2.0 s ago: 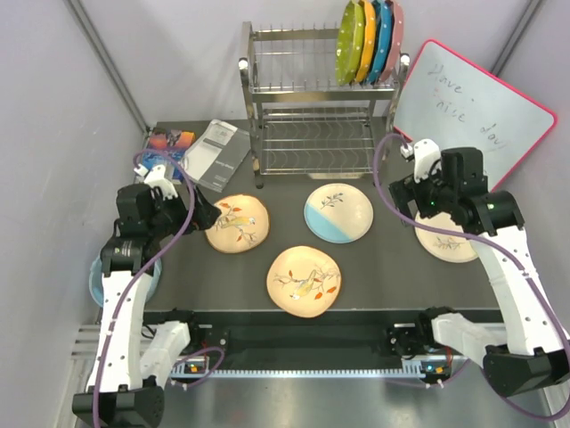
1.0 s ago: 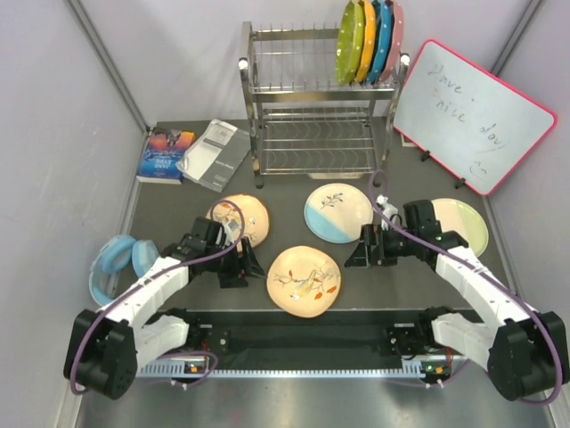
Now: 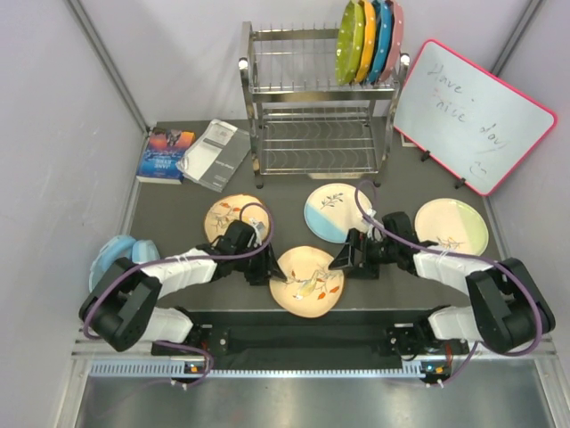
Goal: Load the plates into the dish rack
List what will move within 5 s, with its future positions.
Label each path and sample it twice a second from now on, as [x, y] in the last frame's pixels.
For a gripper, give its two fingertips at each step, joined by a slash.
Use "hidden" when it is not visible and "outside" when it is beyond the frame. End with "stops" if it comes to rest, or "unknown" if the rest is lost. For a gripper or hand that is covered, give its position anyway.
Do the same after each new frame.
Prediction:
peach plate with bird pattern: [306, 282] [317, 278] [312, 272] [313, 266] [316, 258] [318, 261] [315, 251] [316, 241] [320, 227] [332, 160] [308, 94]
robot's left gripper: [276, 282]/[286, 278] [288, 275]/[288, 275] [283, 267]/[284, 267] [285, 258]/[287, 258] [290, 254]/[291, 254] [294, 281]/[295, 281] [288, 259]/[289, 259] [289, 254]/[289, 253] [289, 248]/[290, 248] [240, 198]/[255, 207] [213, 198]/[231, 207]
robot's right gripper: [329, 267]/[347, 275] [327, 269]/[343, 278] [317, 262]/[330, 274] [317, 260]/[330, 269] [323, 244]/[334, 256] [323, 243]/[329, 249] [319, 251]/[322, 250] [325, 245]/[328, 245] [328, 229]/[330, 230] [344, 158]/[347, 156] [320, 88]/[326, 85]

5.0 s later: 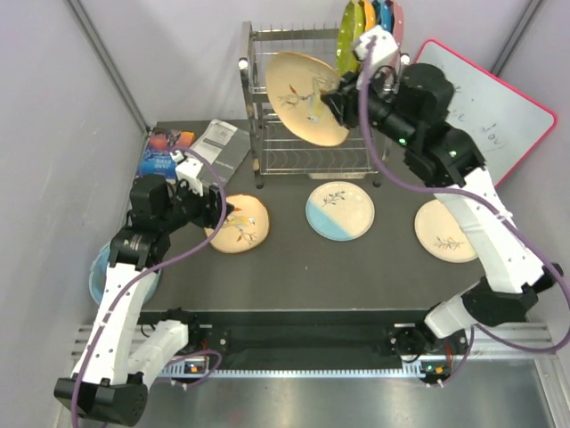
peach plate with bird pattern: [308, 98] [309, 20] hidden [337, 27] [332, 28] [333, 32] [333, 32] [331, 34] [336, 39] stops
robot's left gripper: [214, 198]/[233, 206] [206, 206]/[224, 210] [205, 211]/[225, 215] [193, 184]/[219, 187] [183, 165]/[211, 168] [184, 165]/[211, 168] [187, 165]/[214, 168] [188, 166]/[215, 170] [190, 167]/[217, 170] [186, 164]/[214, 168] [193, 175]/[222, 177]
robot's right gripper: [324, 92]/[330, 89] [320, 23]/[327, 21] outside [345, 11]/[352, 11] [335, 25]/[341, 25] [340, 26]/[346, 26] [340, 27]/[347, 27] [339, 33]/[345, 33] [335, 27]/[349, 26] [349, 4]/[369, 3] [339, 52]/[384, 30]

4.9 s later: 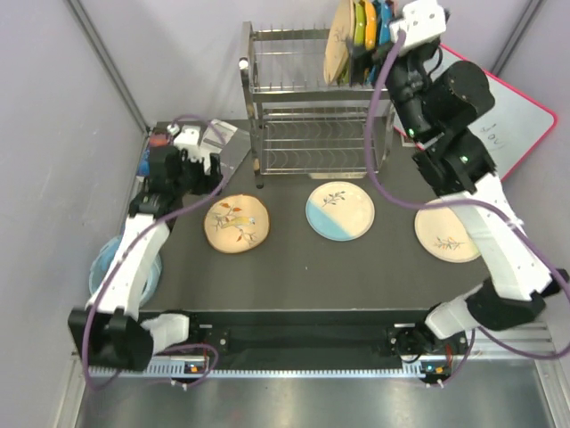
peach plate with bird pattern: [237, 224] [237, 224] [237, 224] [256, 237] [270, 251] [272, 258] [271, 259] [273, 259] [276, 253] [286, 221] [305, 129]
robot's left gripper: [192, 174]/[221, 178] [185, 213]/[207, 203] [205, 222]/[219, 214] [240, 231]/[241, 231] [243, 249]/[243, 249] [247, 258]/[247, 258] [245, 256]/[245, 256] [253, 244]/[253, 244] [254, 245]/[254, 245] [236, 221]/[250, 222] [194, 188]/[222, 195]
robot's right gripper: [346, 35]/[393, 15] [305, 213]/[327, 204] [295, 211]/[313, 204] [298, 221]/[316, 217] [303, 245]/[318, 242] [284, 250]/[298, 250] [282, 252]/[293, 253] [278, 261]/[286, 263] [288, 257]/[289, 258] [293, 219]/[295, 218] [314, 137]/[318, 134]

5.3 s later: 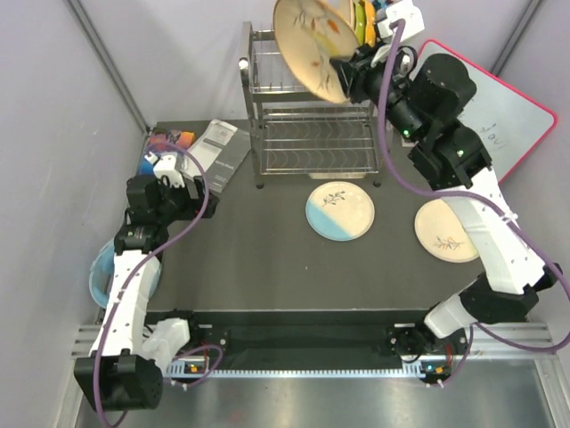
peach plate with bird pattern: [317, 46] [323, 15] [325, 22] [328, 27] [324, 31] [324, 35] [325, 37] [326, 39] stops
robot's left gripper: [189, 199]/[217, 198] [188, 203]/[216, 200] [188, 210]/[217, 207] [195, 216]/[223, 214] [197, 217]/[225, 215] [198, 218]/[225, 216] [199, 218]/[225, 216] [199, 217]/[226, 215] [200, 199]/[227, 201] [255, 211]/[275, 212] [293, 223]/[315, 218]
robot's right gripper: [333, 56]/[340, 52] [310, 13]/[317, 13] outside [329, 19]/[335, 20] [327, 26]/[333, 27] [329, 33]/[335, 34] [328, 32]/[336, 33] [323, 33]/[332, 35] [347, 29]/[375, 27] [372, 174]/[409, 155] [382, 207]/[410, 194]

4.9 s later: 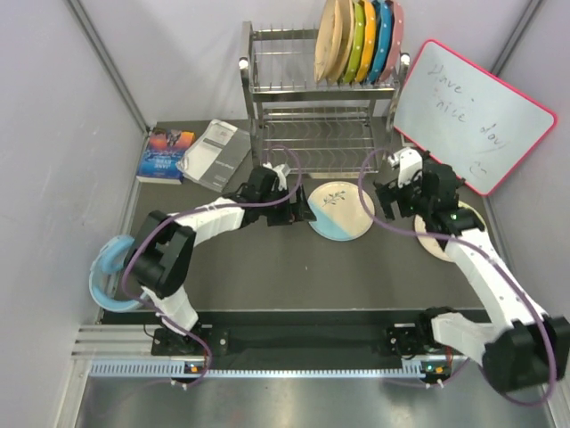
blue and cream plate: [340, 211] [340, 211] [341, 211] [333, 225] [329, 240] [332, 245] [334, 243] [347, 212] [334, 119] [293, 44] [298, 22]
robot's left gripper: [291, 221]/[314, 217] [296, 223]/[318, 216] [308, 212]/[327, 206] [297, 228]/[316, 224] [292, 242]/[309, 239] [298, 238]/[314, 234] [298, 245]/[315, 242] [267, 235]/[289, 236] [216, 202]/[242, 212] [211, 215]/[239, 223] [204, 224]/[232, 225]
robot's right gripper: [381, 204]/[410, 189] [364, 211]/[385, 207] [357, 204]/[372, 206] [349, 224]/[362, 221] [345, 233]/[354, 232] [338, 259]/[342, 264] [338, 239]/[341, 241] [351, 222]/[353, 222] [347, 131]/[350, 128] [287, 28]/[291, 26] [301, 11]/[306, 11]

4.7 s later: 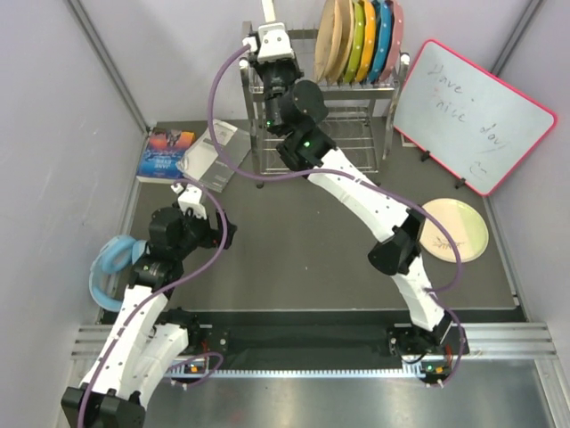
blue and cream plate: [271, 25] [324, 20] [319, 20] [308, 27] [312, 26] [307, 32] [307, 35] [316, 40] stops
robot's left gripper: [207, 221]/[235, 226] [205, 229]/[233, 230] [208, 229]/[235, 229] [208, 230]/[236, 230] [208, 231]/[236, 230] [208, 233]/[236, 232] [207, 232]/[235, 232] [207, 232]/[234, 232] [220, 206]/[245, 214] [280, 222]/[299, 236] [275, 234]/[294, 249]
robot's right gripper: [276, 28]/[280, 28] outside [320, 7]/[324, 7] [309, 20]/[313, 19] [318, 21]/[322, 21] [311, 36]/[315, 36] [310, 42]/[314, 42] [303, 35]/[329, 32] [340, 38]/[386, 31] [434, 167]/[476, 151] [449, 226]/[477, 217]

